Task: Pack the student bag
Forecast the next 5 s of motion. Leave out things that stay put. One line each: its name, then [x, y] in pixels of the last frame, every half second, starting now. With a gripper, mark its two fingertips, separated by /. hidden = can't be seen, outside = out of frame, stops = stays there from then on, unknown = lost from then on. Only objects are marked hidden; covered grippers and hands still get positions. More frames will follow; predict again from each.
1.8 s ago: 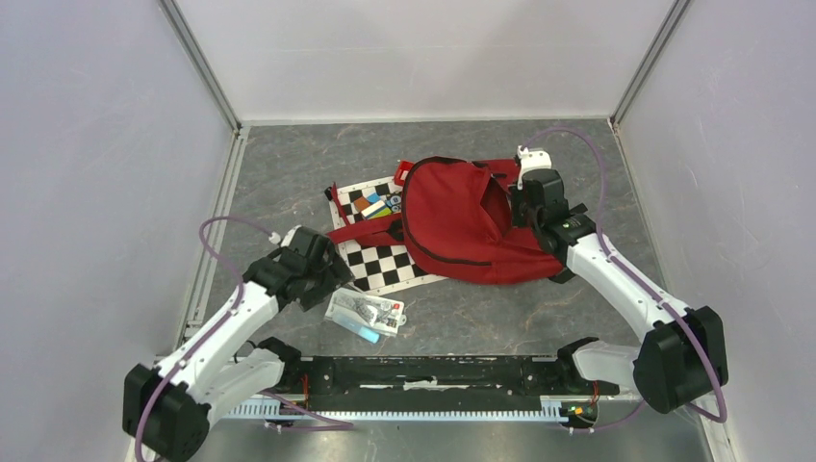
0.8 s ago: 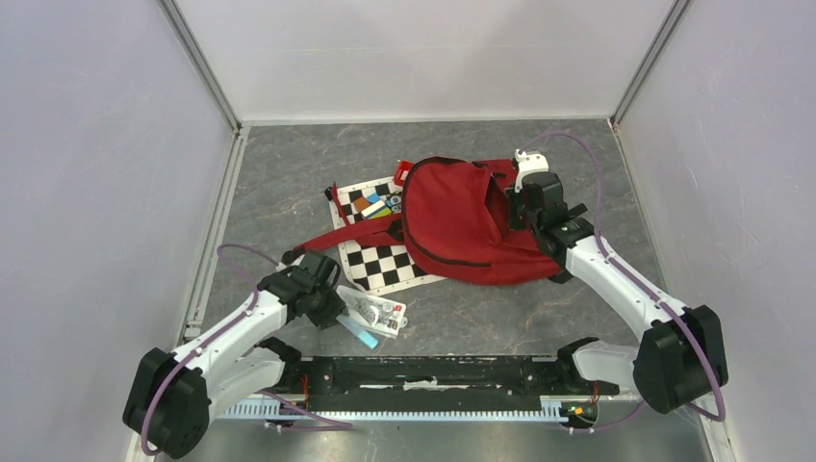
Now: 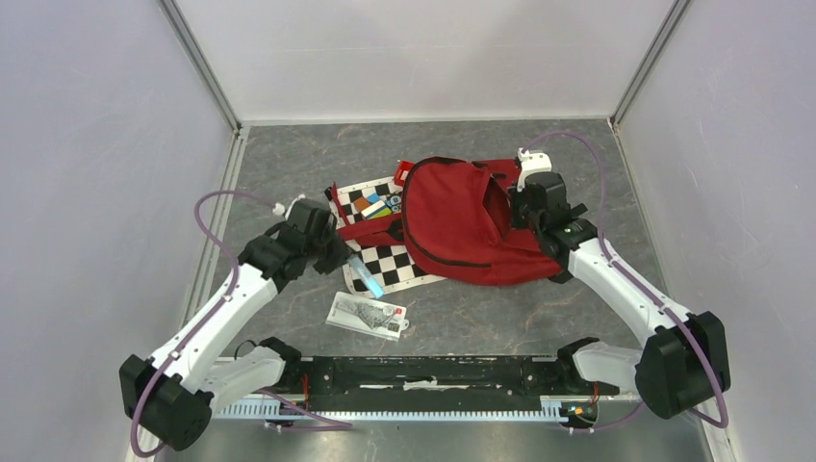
light blue marker: [365, 274] [439, 206] [484, 184] [493, 200] [495, 206] [493, 208] [491, 210] [492, 212] hidden hidden [492, 213]
robot's left gripper: [348, 258]/[354, 253] [424, 176]/[430, 172] [483, 158]/[489, 156] [492, 180]/[499, 179] [492, 201]/[499, 199] [489, 209]/[506, 204] [460, 192]/[492, 189] [375, 229]/[408, 221] [348, 275]/[378, 261] [338, 303]/[366, 287] [326, 308]/[355, 291]
robot's right gripper: [513, 207]/[513, 207] [516, 205]/[516, 205] [519, 201]/[519, 201] [521, 199]/[521, 199] [520, 195]/[520, 195] [520, 194]/[520, 194] [520, 194]/[520, 194] [517, 200]/[520, 200] [477, 179]/[495, 167] [387, 275]/[394, 257] [395, 318]/[405, 307]

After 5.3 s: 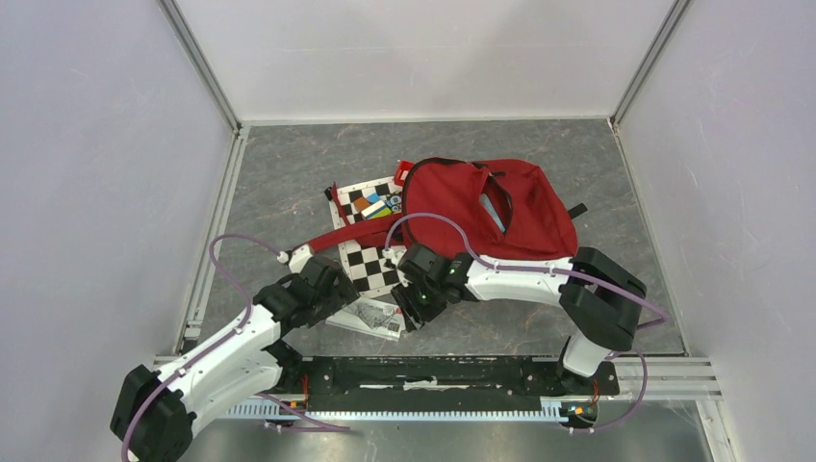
clear stationery packet: [367, 315] [367, 315] [367, 315] [367, 315] [369, 289] [388, 258] [419, 239] [424, 224] [420, 211] [423, 205] [435, 180]
robot's left gripper: [327, 310]/[355, 292] [329, 308]/[357, 290] [329, 307]/[357, 289] [330, 307]/[357, 289] [332, 282]/[358, 263] [348, 218]/[380, 224] [366, 197]/[392, 210] [394, 202]/[411, 221] [419, 215]/[426, 220] [427, 214]/[427, 214] [440, 188]/[440, 188]
robot's right gripper: [407, 328]/[418, 320] [402, 327]/[412, 322] [400, 325]/[407, 322] [402, 327]/[406, 325] [394, 299]/[394, 299] [381, 233]/[381, 233] [427, 194]/[427, 194] [424, 180]/[424, 180] [425, 182]/[425, 182] [437, 169]/[439, 165] [485, 167]/[524, 150]

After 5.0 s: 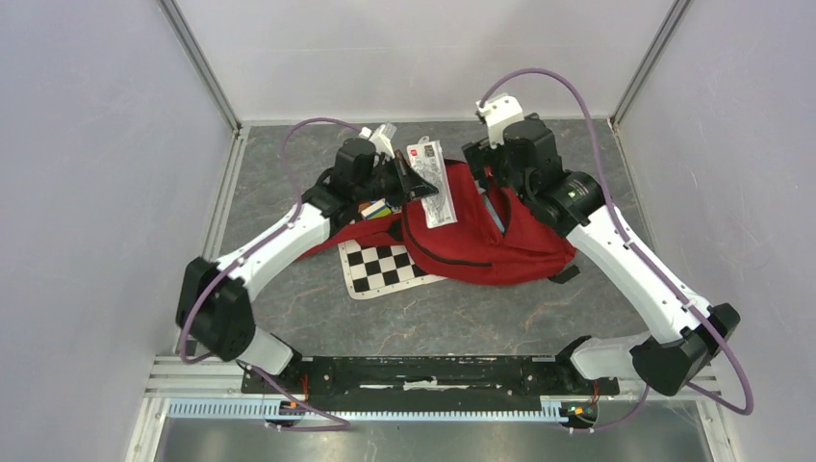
clear stationery packet: [431, 182] [460, 180] [475, 191] [486, 205] [493, 210] stops
robot's left gripper: [437, 190]/[437, 190] [468, 186]/[468, 186] [477, 198]/[477, 198] [485, 213]/[485, 213] [494, 221]/[494, 221] [501, 204]/[501, 204] [506, 199]/[506, 199] [509, 210]/[509, 210] [496, 210]/[513, 201] [461, 187]/[481, 179] [465, 204]/[476, 200]
robot's right gripper: [480, 165]/[519, 147] [497, 193]/[530, 182] [502, 198]/[521, 191] [519, 189]/[519, 189] [515, 191]/[515, 191] [510, 197]/[510, 197] [508, 195]/[508, 195] [510, 190]/[510, 190] [508, 184]/[508, 184] [505, 189]/[505, 189] [483, 211]/[483, 211]

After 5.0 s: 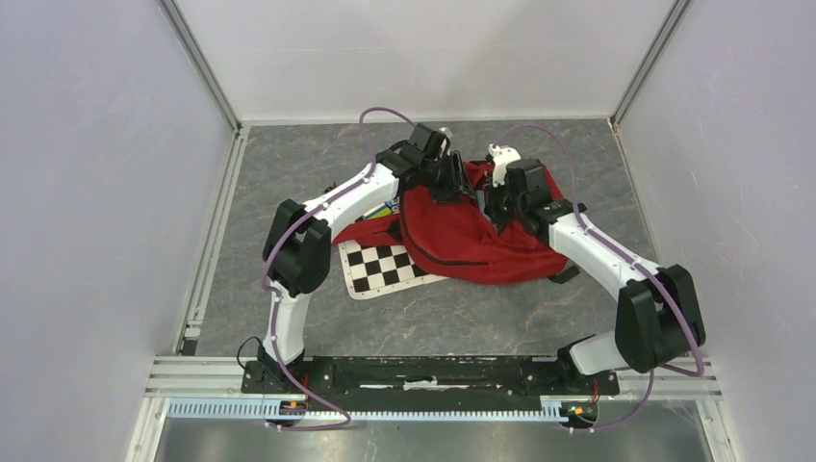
robot's left gripper: [464, 202]/[476, 198] [468, 208]/[478, 204] [462, 178]/[480, 170] [465, 173]/[484, 165] [464, 175]/[481, 166] [462, 178]/[480, 169] [462, 179]/[480, 170] [461, 182]/[479, 172] [462, 182]/[479, 172] [464, 184]/[481, 173] [472, 185]/[487, 172]
robot's right gripper: [485, 209]/[485, 209] [479, 208]/[495, 204] [500, 172]/[517, 173] [493, 167]/[504, 171] [489, 160]/[498, 164] [485, 154]/[493, 157] [482, 161]/[489, 163] [484, 165]/[487, 166] [483, 159]/[488, 161] [486, 154]/[486, 154] [490, 175]/[490, 175]

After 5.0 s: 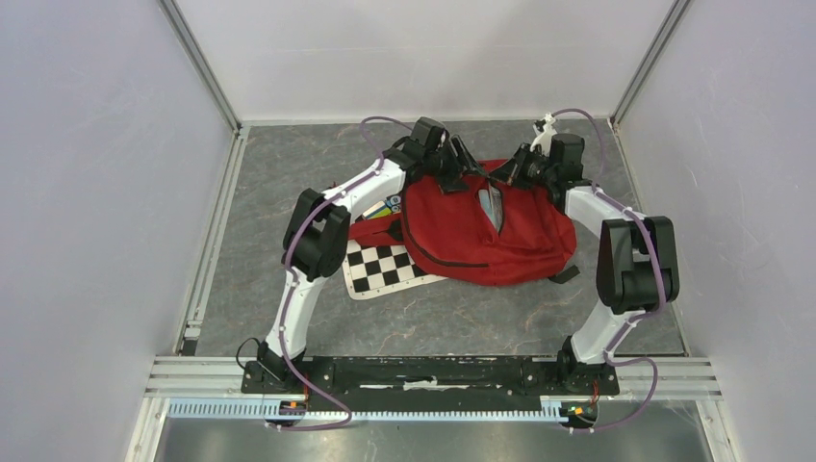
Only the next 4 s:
robot's left gripper: [471, 187]/[486, 175] [479, 174]/[488, 167] [484, 172]/[484, 172] [487, 167]/[487, 167] [486, 163]/[486, 163] [484, 163]/[484, 163] [458, 159]/[482, 144] [384, 163]/[412, 151] [285, 194]/[318, 177]
robot's right gripper: [491, 174]/[491, 174] [486, 176]/[486, 176] [483, 180]/[483, 180] [488, 191]/[488, 191] [493, 209]/[493, 209] [499, 236]/[499, 236] [493, 228]/[516, 226] [536, 194]/[569, 191] [571, 191]/[612, 189]

